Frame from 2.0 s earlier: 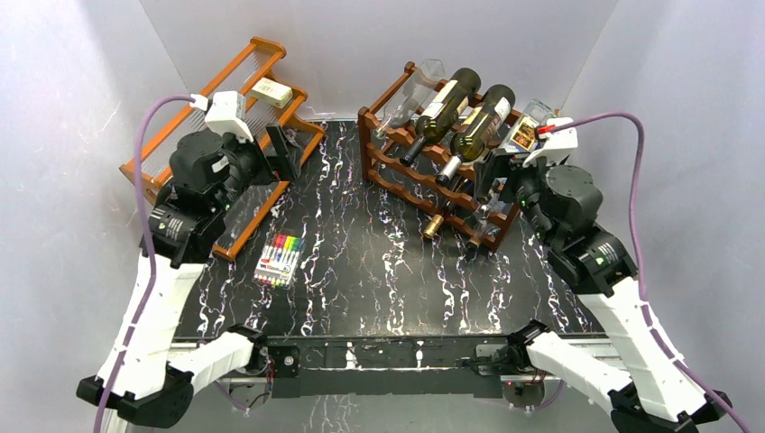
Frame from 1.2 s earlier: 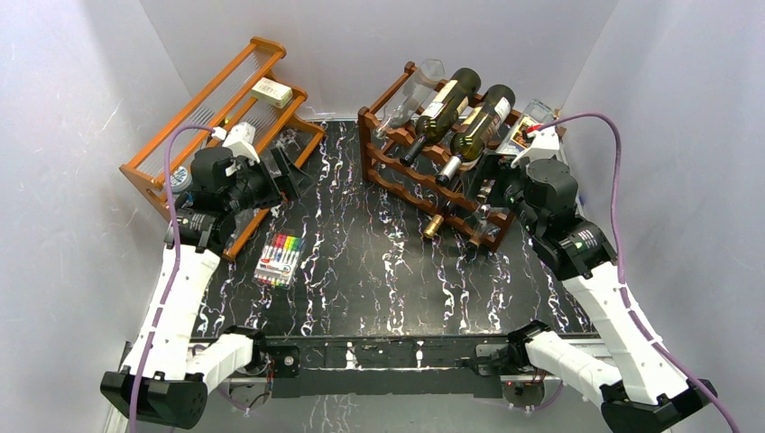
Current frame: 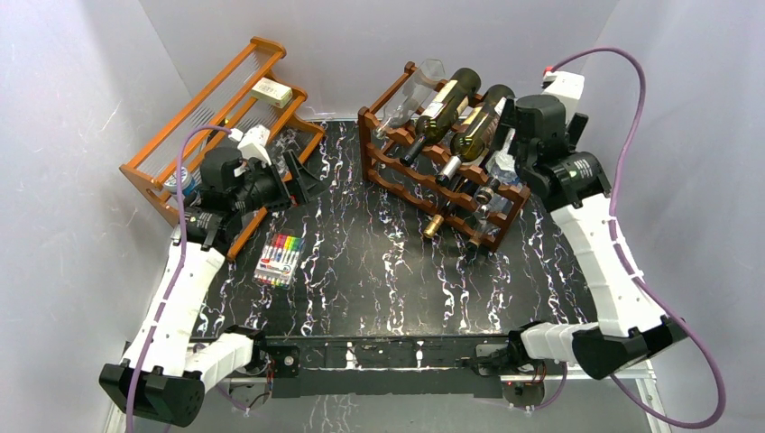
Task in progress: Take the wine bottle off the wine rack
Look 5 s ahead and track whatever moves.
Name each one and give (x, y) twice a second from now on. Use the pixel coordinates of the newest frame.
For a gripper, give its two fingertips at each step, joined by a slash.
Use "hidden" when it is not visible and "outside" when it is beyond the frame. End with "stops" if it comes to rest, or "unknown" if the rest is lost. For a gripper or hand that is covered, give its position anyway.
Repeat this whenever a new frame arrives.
clear square glass bottle: (516, 146) (516, 146) (516, 146) (516, 146) (517, 147) (522, 149) (519, 150) (518, 147) (515, 138) (504, 140) (497, 145)
robot's left gripper: (301, 194)/(327, 186) (299, 194)/(326, 187) (297, 194)/(325, 188) (294, 197)/(323, 192) (293, 198)/(322, 193) (293, 197)/(322, 191) (295, 197)/(323, 191) (298, 198)/(325, 192) (336, 194)/(359, 197) (389, 198)/(407, 229) (447, 177)/(460, 219)
robot's right gripper: (509, 133)/(551, 144) (522, 127)/(558, 143) (516, 125)/(546, 148) (505, 135)/(529, 159) (506, 134)/(526, 158) (518, 134)/(532, 159) (529, 135)/(539, 158) (522, 134)/(531, 156) (525, 126)/(531, 150) (520, 117)/(523, 142) (506, 127)/(507, 154)

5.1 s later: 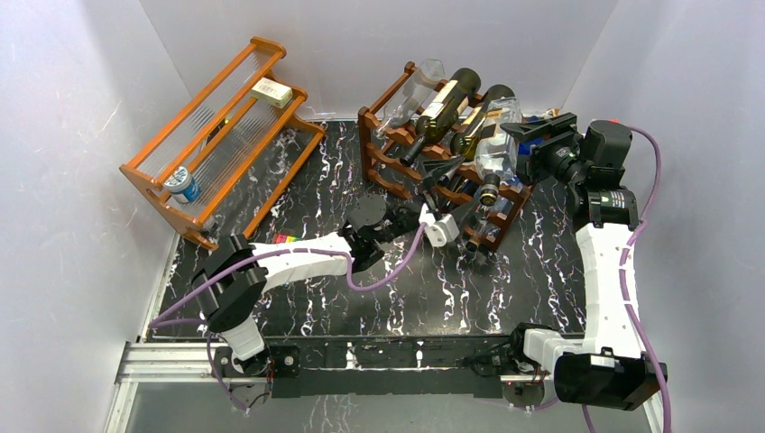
clear square glass bottle: (496, 146) (495, 148) (495, 149) (496, 153) (492, 168) (477, 169) (430, 198) (351, 244) (322, 248) (319, 196) (299, 188)
robot's left gripper: (467, 162)/(482, 200) (492, 167)/(504, 196) (505, 176)/(510, 189) (510, 174)/(514, 185) (501, 161)/(508, 172) (477, 144)/(487, 152) (422, 135)/(433, 142) (350, 198)/(360, 203) (310, 168)/(320, 169) (308, 136)/(317, 136) (290, 144)/(299, 144)
robot's right gripper: (504, 126)/(505, 153) (501, 131)/(502, 158) (500, 131)/(501, 159) (505, 137)/(503, 165) (501, 141)/(508, 174) (528, 114)/(557, 127) (526, 120)/(558, 133) (512, 132)/(544, 141) (505, 151)/(537, 157) (483, 152)/(514, 153) (484, 143)/(516, 144)

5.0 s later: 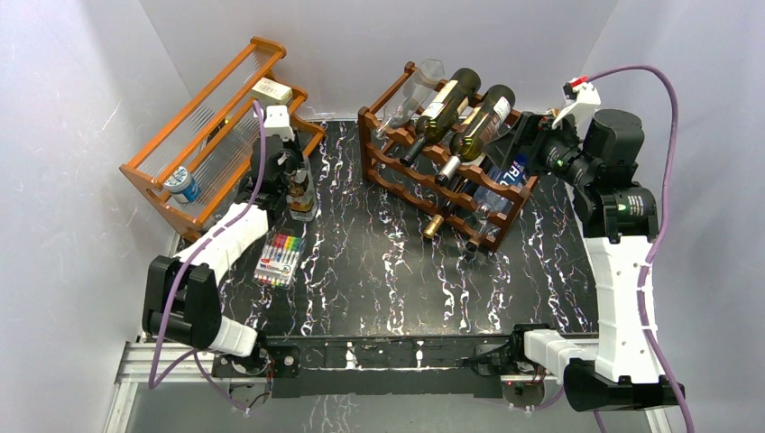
robot's left gripper: (288, 142)/(297, 141) (289, 147)/(298, 148) (270, 138)/(307, 139) (280, 115)/(319, 122) (303, 124)/(341, 140) (309, 129)/(346, 148) (312, 129)/(349, 149) (315, 130)/(351, 150) (318, 131)/(353, 152) (324, 134)/(358, 155) (370, 168)/(394, 202)
robot's right gripper: (484, 145)/(517, 146) (483, 147)/(514, 148) (481, 148)/(513, 150) (475, 145)/(504, 153) (476, 129)/(500, 151) (475, 117)/(491, 146) (468, 114)/(477, 141) (468, 118)/(476, 144) (471, 111)/(477, 135) (479, 102)/(480, 127) (479, 106)/(477, 133)

